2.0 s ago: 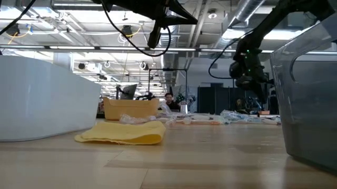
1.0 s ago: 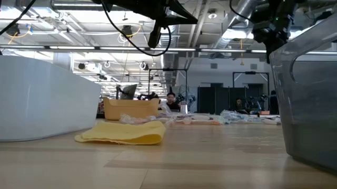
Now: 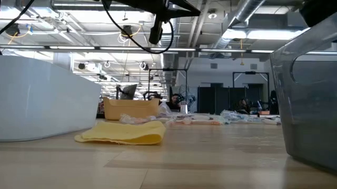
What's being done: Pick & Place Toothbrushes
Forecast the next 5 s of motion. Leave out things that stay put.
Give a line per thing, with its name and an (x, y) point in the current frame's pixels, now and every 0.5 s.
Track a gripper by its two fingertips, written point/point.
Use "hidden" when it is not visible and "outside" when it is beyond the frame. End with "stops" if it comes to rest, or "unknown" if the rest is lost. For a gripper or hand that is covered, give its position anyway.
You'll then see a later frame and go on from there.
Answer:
robot's left gripper: (199, 13)/(199, 13) (198, 13)/(199, 12) (196, 6)/(196, 5) (197, 2)/(197, 1) outside outside outside outside outside outside outside
robot's right gripper: outside outside outside outside outside outside outside outside (336, 12)/(336, 12) outside outside

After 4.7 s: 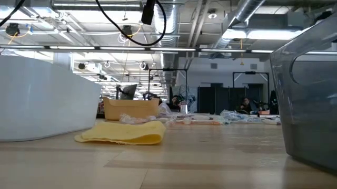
translucent gray plastic bin: (313, 99) (310, 99) (307, 99) (303, 100) (295, 100) (292, 103) (291, 105) stops
robot's left gripper: outside outside outside outside outside outside outside outside outside (194, 1)/(194, 0) (201, 3)/(201, 3)
robot's right gripper: outside outside outside outside (330, 102)/(330, 102) (320, 101)/(320, 101) (327, 100)/(327, 100) (334, 98)/(334, 98) (295, 50)/(295, 50) (267, 57)/(267, 57) (260, 79)/(260, 79)

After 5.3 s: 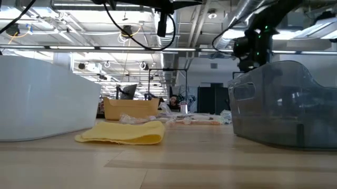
toothbrush in clear wrapper: hidden hidden hidden hidden hidden hidden hidden hidden (291, 59) (304, 47) (320, 33)
robot's left gripper: (201, 2)/(201, 1) (201, 1)/(201, 0) (201, 1)/(201, 1) (201, 0)/outside outside outside outside outside outside outside outside
robot's right gripper: (259, 94)/(259, 94) (255, 109)/(260, 110) (253, 118)/(260, 118) (260, 118)/(264, 118) (262, 118)/(264, 118) (265, 118)/(266, 118) (269, 114)/(269, 114) (272, 88)/(272, 88) (286, 62)/(286, 62) (312, 41)/(312, 41) (327, 32)/(327, 32)

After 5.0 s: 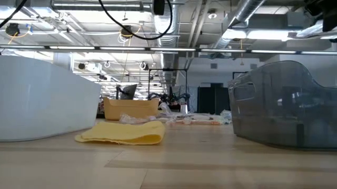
toothbrush in clear wrapper: (320, 33) (313, 31) (313, 25) (322, 23) (330, 26) (334, 34) hidden hidden hidden hidden hidden
robot's right gripper: (327, 32)/(327, 32) (318, 29)/(318, 29) (336, 22)/(336, 22) outside outside outside outside outside outside outside outside

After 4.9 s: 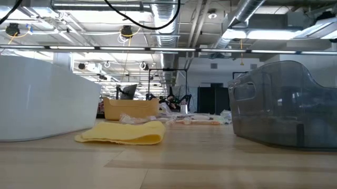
robot's right gripper: outside outside outside outside outside outside outside outside outside (323, 29)/(323, 29) (278, 45)/(278, 45)

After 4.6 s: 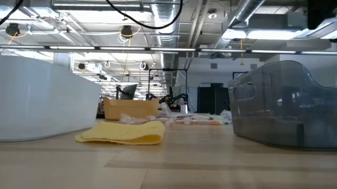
robot's right gripper: (310, 29)/(310, 29) (270, 48)/(270, 48) (257, 58)/(257, 58) (262, 84)/(262, 84) (301, 112)/(302, 112) (293, 114)/(300, 113) (284, 113)/(291, 113) (287, 117)/(295, 118) (294, 126)/(301, 126) (293, 126)/(296, 127) (286, 116)/(287, 116)

